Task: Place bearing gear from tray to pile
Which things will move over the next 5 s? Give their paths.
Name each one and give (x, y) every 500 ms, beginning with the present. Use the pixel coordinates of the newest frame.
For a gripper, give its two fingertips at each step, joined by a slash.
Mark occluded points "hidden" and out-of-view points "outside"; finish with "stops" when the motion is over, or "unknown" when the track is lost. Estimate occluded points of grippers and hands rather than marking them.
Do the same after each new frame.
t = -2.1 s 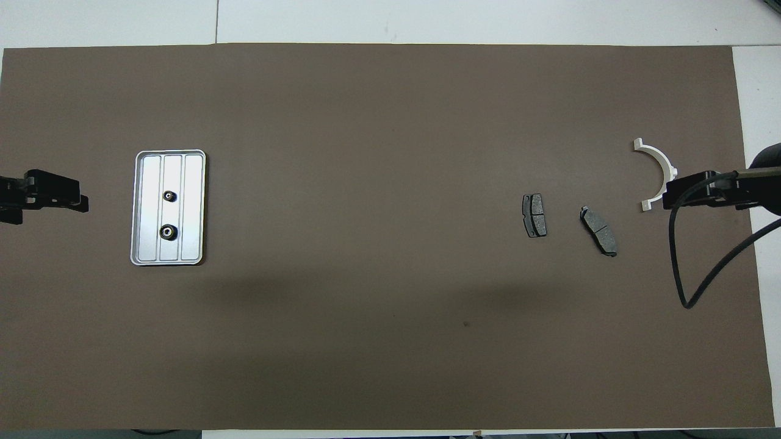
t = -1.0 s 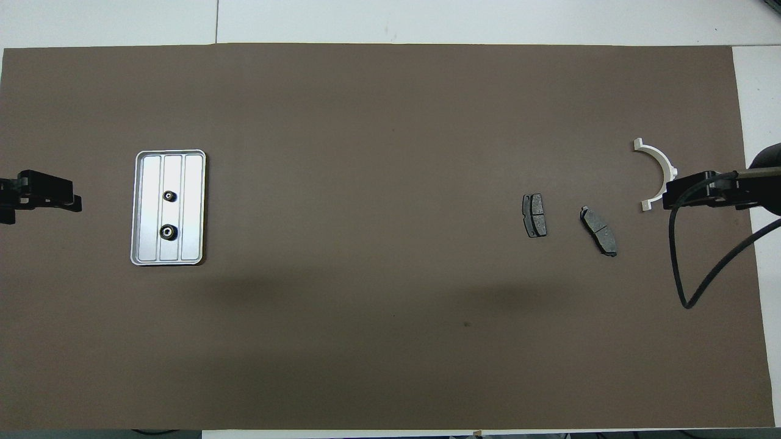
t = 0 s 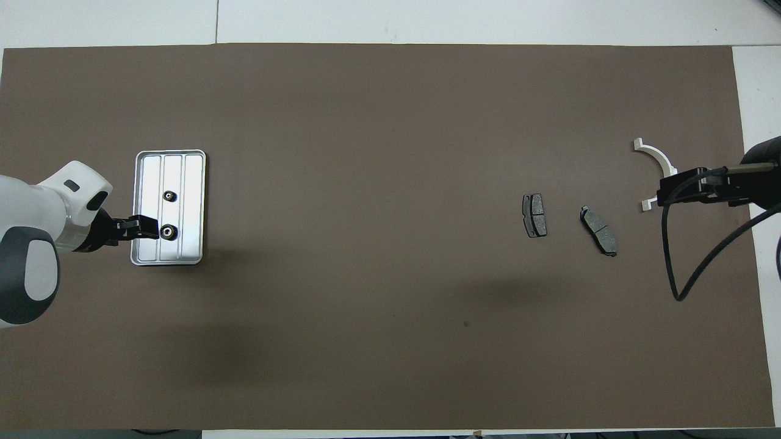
large black bearing gear: (168, 232) (168, 232) (168, 232) (168, 232) (184, 221) hidden hidden hidden (359, 211) (359, 211) hidden
robot's left gripper: (152, 231)/(114, 238) (172, 227)/(141, 232) (177, 225)/(150, 229) (176, 224)/(160, 227) (245, 189)/(230, 197) (345, 185)/(332, 194) (354, 192)/(341, 201) (362, 201)/(348, 209) (326, 182)/(289, 206) (207, 185)/(164, 202) (181, 184)/(142, 194)
robot's right gripper: (731, 198)/(664, 198) (723, 194)/(657, 194) (717, 191)/(653, 191) (655, 162)/(596, 166) (578, 141)/(525, 142) (596, 125)/(541, 133) (583, 128)/(530, 137) (571, 135)/(519, 141) (532, 143)/(482, 140) (444, 172)/(399, 157) (393, 200)/(353, 181)

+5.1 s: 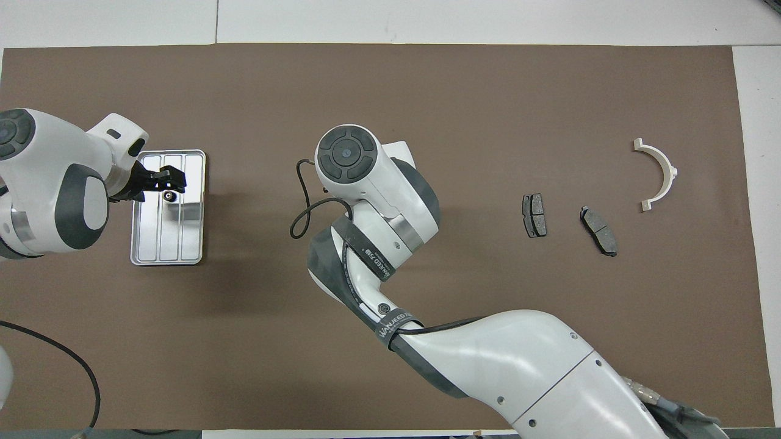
small black bearing gear: (170, 195) (170, 195) (170, 195) (170, 195) (167, 196) (145, 200) (102, 207) (93, 209) stops
robot's left gripper: (179, 186)/(141, 195) (177, 193)/(151, 199) (178, 193)/(152, 198) (178, 192)/(156, 197) (175, 193)/(164, 195) (151, 196)/(140, 199) (103, 204)/(90, 208) (92, 206)/(79, 210) stops
robot's right gripper: (387, 203)/(348, 184) (380, 212)/(342, 194) (382, 215)/(346, 197) (379, 218)/(346, 201) (373, 219)/(344, 204) (369, 217)/(347, 205) (382, 209)/(355, 195) (384, 211)/(354, 196) (378, 216)/(352, 201) (370, 213)/(354, 205) (382, 203)/(368, 197)

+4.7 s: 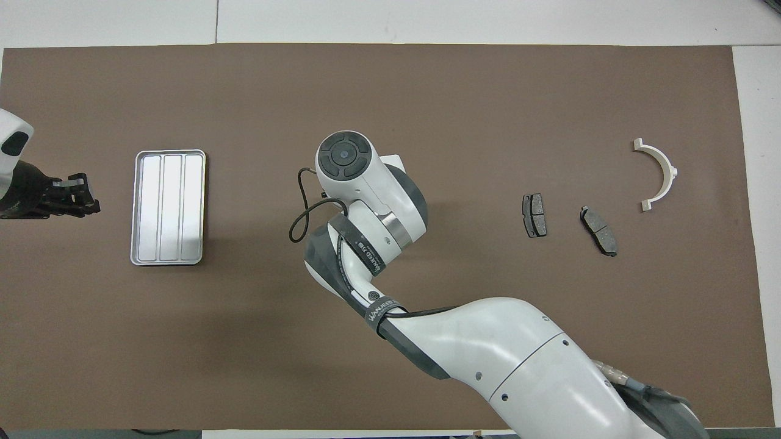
small black bearing gear: (92, 209) (122, 203) (229, 188) hidden hidden hidden hidden (351, 195) (351, 195) hidden hidden
robot's left gripper: (92, 205)/(79, 210) (98, 201)/(86, 206) (223, 179)/(212, 186) (313, 174)/(305, 181) (337, 177)/(329, 184) (349, 184)/(341, 191) (353, 190)/(345, 196) (347, 176)/(321, 199) (199, 157)/(152, 186) (75, 199)/(14, 220) (70, 204)/(9, 223)
robot's right gripper: (369, 213)/(355, 205) (433, 163)/(418, 158) (532, 129)/(517, 127) (553, 133)/(538, 132) (551, 134)/(535, 133) (566, 136)/(524, 134) (529, 150)/(486, 141) (501, 158)/(460, 143) (448, 173)/(408, 157) (390, 201)/(352, 183) (374, 209)/(337, 193)

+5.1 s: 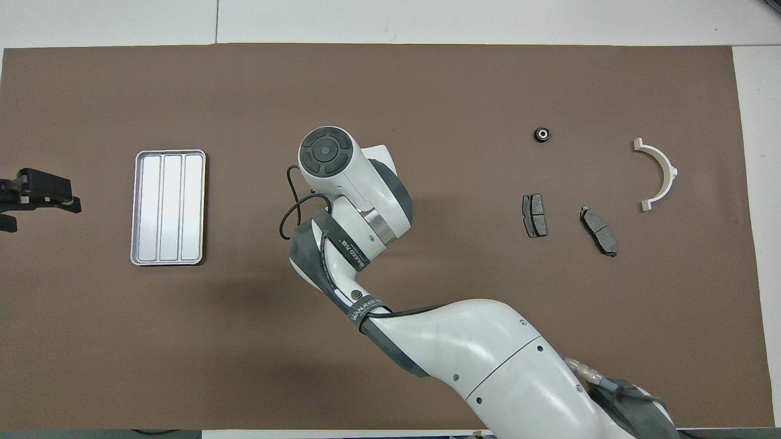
robot's left gripper: (71, 205)/(11, 224) (72, 205)/(12, 224) (72, 205)/(12, 223) (65, 196)/(4, 215) (78, 190)/(15, 206) (94, 191)/(30, 204) stops
robot's right gripper: (373, 209)/(337, 192) (373, 204)/(343, 190) (369, 202)/(345, 191) (367, 201)/(347, 192) (366, 201)/(348, 192) (362, 199)/(353, 195) (459, 143)/(449, 140) (566, 118)/(555, 118) (592, 130)/(582, 130) (592, 137)/(582, 137) (605, 136)/(575, 135)

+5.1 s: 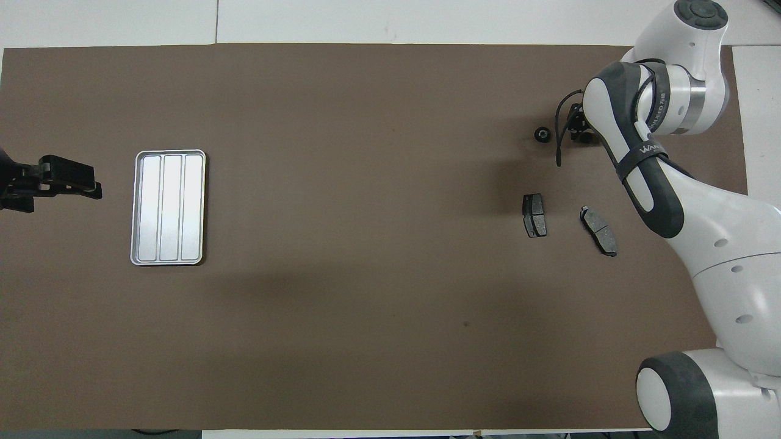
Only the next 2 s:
robot's right gripper: (611, 135)/(576, 134) (677, 120)/(621, 118) (767, 143)/(690, 144) (752, 193)/(678, 195) (728, 211)/(659, 213)

